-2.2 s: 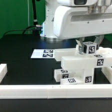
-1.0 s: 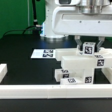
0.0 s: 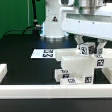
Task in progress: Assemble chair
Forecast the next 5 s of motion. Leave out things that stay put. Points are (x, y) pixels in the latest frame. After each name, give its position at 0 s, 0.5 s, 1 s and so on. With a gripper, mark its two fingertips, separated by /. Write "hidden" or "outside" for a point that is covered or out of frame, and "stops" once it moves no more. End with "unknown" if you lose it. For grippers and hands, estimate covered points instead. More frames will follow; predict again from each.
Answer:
white tagged chair nut: (87, 49) (87, 49) (87, 49) (87, 49) (87, 49) (88, 49) (88, 49) (89, 49) (88, 49) (85, 50) (85, 50)
white chair assembly: (86, 65) (86, 65) (86, 65) (86, 65) (86, 65) (86, 65) (85, 65) (85, 65) (85, 65) (84, 65) (84, 66)
gripper: (83, 50)/(97, 53) (78, 50)/(100, 53) (79, 52)/(102, 51) (80, 53)/(100, 50) (79, 53)/(97, 49) (80, 52)/(96, 49) (83, 52)/(91, 50) (83, 51)/(93, 51) (83, 51)/(93, 51) (80, 51)/(89, 52) (81, 50)/(88, 53)

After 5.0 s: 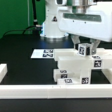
gripper: (81, 50)/(88, 53) (75, 50)/(95, 53) (74, 51)/(98, 51) (75, 52)/(96, 50) (77, 53)/(91, 51) (80, 53)/(89, 52) (78, 52)/(88, 53) (80, 52)/(89, 53) (80, 52)/(85, 54) (81, 52)/(84, 54) (79, 51)/(91, 55)

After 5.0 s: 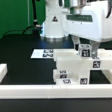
gripper: (79, 51)/(91, 55) (74, 51)/(95, 54) (72, 52)/(97, 52) (73, 53)/(92, 52) (78, 53)/(87, 52) (78, 53)/(88, 53) (80, 53)/(88, 54) (82, 53)/(87, 54) (82, 52)/(88, 56) (78, 52)/(94, 56) (74, 52)/(98, 54)

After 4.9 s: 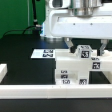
white tagged chair nut: (85, 52) (85, 52) (84, 52) (83, 52) stops
gripper: (74, 53)/(97, 55) (72, 54)/(97, 53) (77, 55)/(87, 54) (78, 54)/(87, 55) (79, 54)/(87, 55) (81, 54)/(87, 56) (82, 54)/(85, 56) (80, 54)/(89, 57) (73, 52)/(93, 54) (69, 53)/(94, 52) (70, 53)/(93, 52)

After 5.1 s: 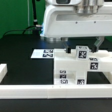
gripper: (70, 53)/(92, 52) (75, 52)/(86, 52) (76, 52)/(86, 53) (78, 52)/(86, 54) (80, 51)/(86, 54) (76, 50)/(91, 55) (72, 52)/(94, 54) (72, 53)/(97, 53) (73, 55)/(95, 52) (79, 54)/(88, 53) (78, 54)/(89, 54)

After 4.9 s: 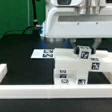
gripper: (79, 54)/(89, 54) (79, 53)/(89, 54) (80, 53)/(88, 55) (82, 53)/(87, 55) (77, 52)/(94, 57) (73, 54)/(96, 56) (72, 55)/(96, 55) (76, 56)/(92, 55) (79, 55)/(89, 55) (80, 55)/(89, 56) (81, 54)/(87, 57)

